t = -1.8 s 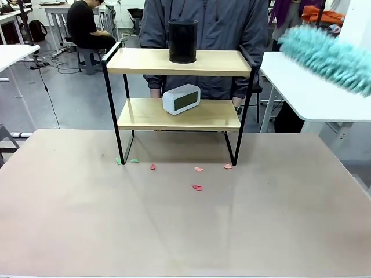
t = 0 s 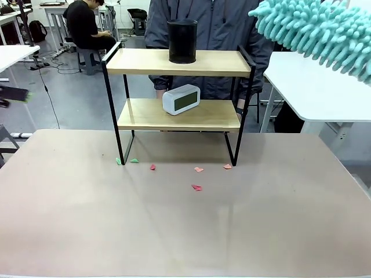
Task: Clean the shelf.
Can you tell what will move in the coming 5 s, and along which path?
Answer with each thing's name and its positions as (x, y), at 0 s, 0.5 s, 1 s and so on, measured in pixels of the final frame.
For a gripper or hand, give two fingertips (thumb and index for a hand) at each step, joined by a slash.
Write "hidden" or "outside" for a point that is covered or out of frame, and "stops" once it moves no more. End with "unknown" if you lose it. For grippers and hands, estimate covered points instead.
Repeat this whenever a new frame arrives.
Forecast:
turquoise microfiber duster: (336, 42) (284, 85) (253, 102) (254, 112) (243, 122) (232, 132) (223, 139) (224, 135) (224, 137) stops
robot's left gripper: outside/(34, 96) (80, 67)/(99, 99) (87, 67)/(103, 99) (95, 73)/(108, 106) (126, 106)/(131, 134) (138, 121)/(142, 150) (128, 121)/(138, 155) (132, 129)/(142, 162) (147, 148)/(149, 153) stops
robot's right gripper: outside (357, 109)/(359, 103) (296, 112)/(296, 108) (317, 118)/(318, 113) (297, 134)/(298, 129) (294, 148)/(296, 143) (303, 142)/(305, 136) (304, 140)/(306, 135) (305, 140)/(308, 135) (307, 140)/(309, 135) (308, 139)/(310, 134)

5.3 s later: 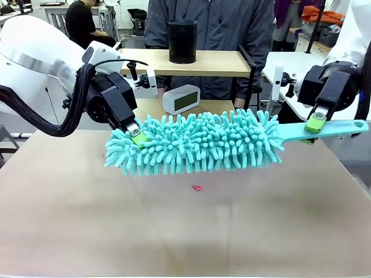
turquoise microfiber duster: (225, 140) (220, 145) (175, 104) (100, 48) (38, 35) (39, 65) (52, 75) (58, 79) (60, 78) (70, 56) (98, 39)
hand on the left: (164, 112)/(162, 122) (164, 112)/(162, 122) (163, 112)/(161, 122) (163, 112)/(160, 122) (157, 111)/(155, 120) (131, 100)/(132, 111) (93, 61)/(95, 75) (81, 54)/(86, 66) (84, 60)/(92, 69) (106, 55)/(111, 64) (131, 54)/(134, 61)
hand on the right: (235, 117)/(237, 125) (235, 117)/(237, 125) (235, 117)/(237, 125) (235, 117)/(237, 125) (235, 118)/(237, 126) (235, 117)/(236, 126) (234, 117)/(236, 125) (233, 116)/(235, 124) (233, 116)/(234, 124) (231, 116)/(233, 124) (227, 116)/(229, 124)
robot's left gripper: (148, 148)/(150, 153) (146, 150)/(147, 155) (108, 120)/(111, 125) (35, 64)/(41, 70) (4, 53)/(9, 59) (19, 79)/(22, 85) (38, 87)/(40, 93) (38, 87)/(40, 93) (28, 75)/(38, 106) (23, 70)/(34, 101) outside/(16, 107)
robot's right gripper: (306, 146)/(315, 120) (312, 135)/(324, 106) (359, 106)/outside outside outside outside outside outside outside outside (365, 112)/outside

